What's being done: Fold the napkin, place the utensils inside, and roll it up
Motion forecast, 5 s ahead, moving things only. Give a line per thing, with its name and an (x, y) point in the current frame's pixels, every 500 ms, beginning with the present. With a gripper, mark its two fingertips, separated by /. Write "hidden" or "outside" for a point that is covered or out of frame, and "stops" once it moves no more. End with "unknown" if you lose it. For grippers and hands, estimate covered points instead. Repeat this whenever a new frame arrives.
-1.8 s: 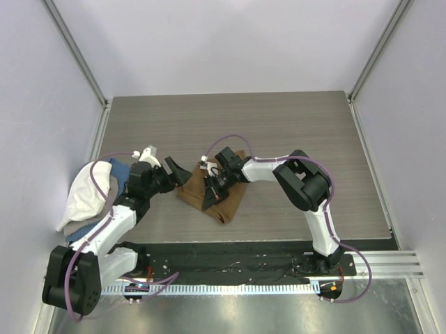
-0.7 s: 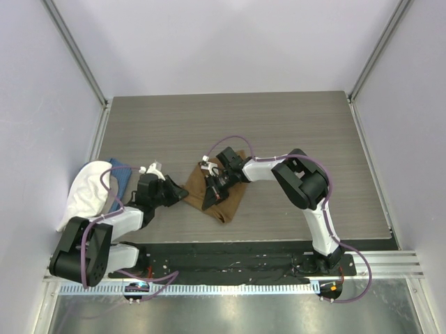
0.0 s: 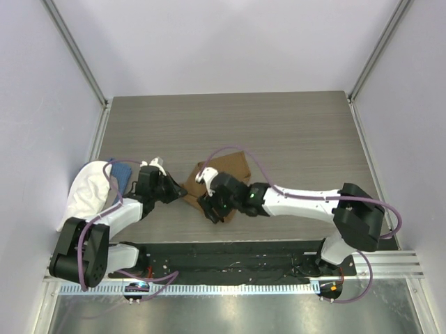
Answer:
robot's left gripper: (185, 192)/(185, 192) (185, 194)/(185, 193) (184, 194)/(184, 194) (184, 195)/(184, 195) (184, 196)/(184, 196) (184, 196)/(184, 196) (184, 195)/(184, 195) (184, 195)/(185, 195) (184, 195)/(185, 195) (185, 195)/(185, 195) (176, 190)/(189, 184)
robot's right gripper: (207, 214)/(219, 202) (220, 218)/(225, 212) (225, 216)/(225, 216) (223, 220)/(229, 215) (212, 220)/(216, 216) (226, 228)/(228, 227) (223, 229)/(230, 222) (194, 220)/(203, 206) (193, 217)/(200, 205) (200, 211)/(204, 204) (201, 212)/(202, 210)

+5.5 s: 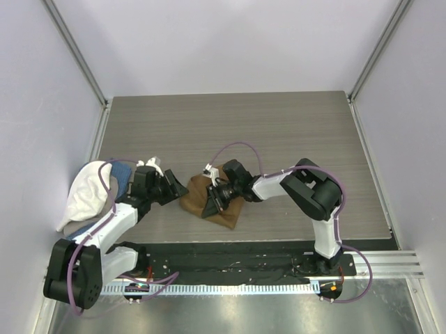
brown cloth napkin: (213, 197) (214, 196) (215, 195) (216, 190) (216, 190) (211, 191) (208, 192) (206, 193) (206, 192) stops
robot's left gripper: (177, 195)/(187, 190) (186, 195)/(186, 195) (187, 193)/(188, 193) (187, 194)/(188, 193) (187, 193)/(188, 193) (175, 189)/(187, 182) (170, 197)/(183, 191) (173, 198)/(179, 195) stops
robot's right gripper: (203, 217)/(204, 216) (204, 215)/(205, 214) (208, 207)/(216, 201) (201, 218)/(207, 202) (206, 216)/(211, 202) (203, 211)/(205, 207) (200, 213)/(201, 210) (199, 214)/(201, 211) (204, 211)/(211, 199) (201, 220)/(205, 203) (198, 212)/(202, 196)

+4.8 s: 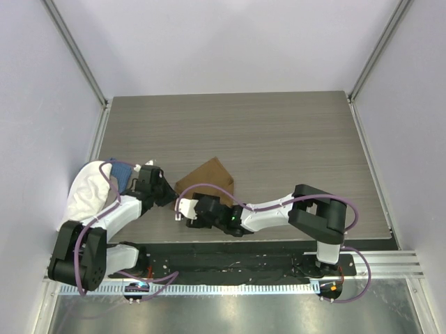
brown cloth napkin: (206, 190) (206, 188) (206, 188) (210, 196) (215, 196) (215, 197) (216, 197) (216, 196) (215, 192) (215, 196) (215, 199)
robot's left gripper: (176, 197)/(177, 196) (177, 196)/(178, 195) (172, 191)/(180, 187) (167, 195)/(178, 189) (174, 196)/(184, 190) (181, 196)/(188, 191) (184, 192)/(187, 191) (185, 193)/(187, 191) (185, 193)/(188, 192) (176, 193)/(190, 185) (175, 195)/(187, 189)
robot's right gripper: (200, 214)/(204, 198) (197, 209)/(200, 195) (198, 206)/(199, 202) (200, 208)/(202, 206) (203, 207)/(204, 206) (203, 206)/(204, 206) (203, 199)/(210, 196) (197, 209)/(206, 192) (205, 207)/(210, 193) (206, 205)/(207, 202) (204, 208)/(205, 207)

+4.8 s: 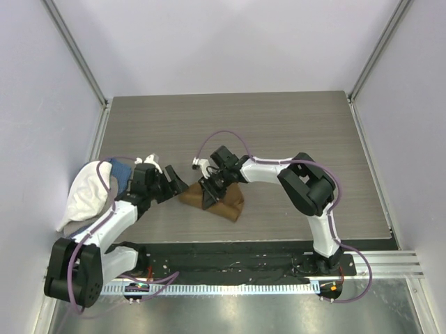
robot's left gripper: (174, 193)/(187, 186) (177, 194)/(187, 189) (185, 190)/(187, 189) (189, 189)/(190, 189) (191, 190)/(192, 189) (192, 190)/(193, 190) (192, 191)/(193, 191) (192, 191)/(193, 191) (192, 191)/(193, 191) (177, 185)/(191, 180) (176, 195)/(190, 190)
robot's right gripper: (204, 209)/(205, 207) (203, 209)/(205, 208) (202, 209)/(206, 207) (208, 199)/(218, 188) (208, 208)/(215, 190) (212, 207)/(218, 189) (213, 206)/(219, 187) (213, 204)/(218, 185) (213, 206)/(217, 194) (213, 207)/(215, 201) (212, 207)/(215, 203)

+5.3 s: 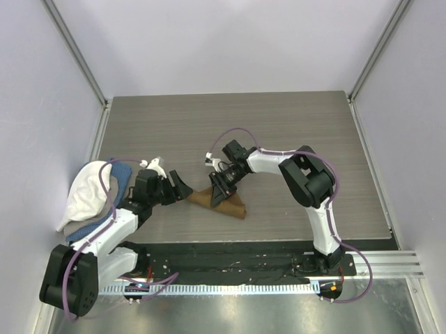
robot's left gripper: (179, 194)/(192, 189) (187, 192)/(194, 190) (192, 191)/(193, 191) (192, 191)/(193, 190) (191, 193)/(192, 192) (180, 195)/(194, 189) (182, 192)/(195, 188) (191, 192)/(198, 189) (196, 191)/(197, 190) stops
robot's right gripper: (212, 207)/(215, 206) (212, 208)/(215, 208) (212, 203)/(219, 200) (204, 208)/(214, 190) (213, 210)/(218, 199) (214, 208)/(216, 205) (214, 210)/(215, 209) (214, 213)/(215, 212) (216, 205)/(223, 199) (213, 209)/(221, 190) (217, 209)/(221, 197)

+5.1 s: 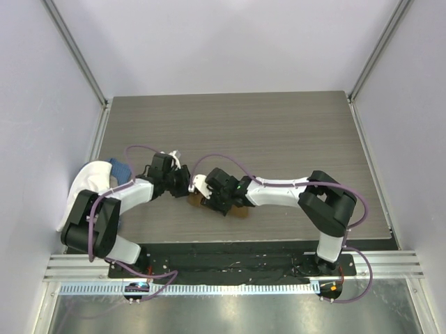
robot's left gripper: (193, 193)/(200, 190) (180, 193)/(194, 188) (186, 193)/(198, 190) (192, 194)/(198, 192) (197, 190)/(197, 190) (196, 192)/(197, 192) (196, 193)/(196, 193) (185, 185)/(199, 180) (187, 187)/(200, 182) (201, 183)/(210, 178) (205, 186)/(212, 181)
robot's right gripper: (217, 209)/(221, 200) (217, 209)/(219, 206) (216, 211)/(218, 210) (216, 210)/(218, 210) (213, 201)/(226, 191) (211, 215)/(223, 195) (219, 208)/(226, 197) (215, 207)/(218, 202) (212, 204)/(215, 203) (213, 203)/(216, 203) (212, 199)/(219, 200)

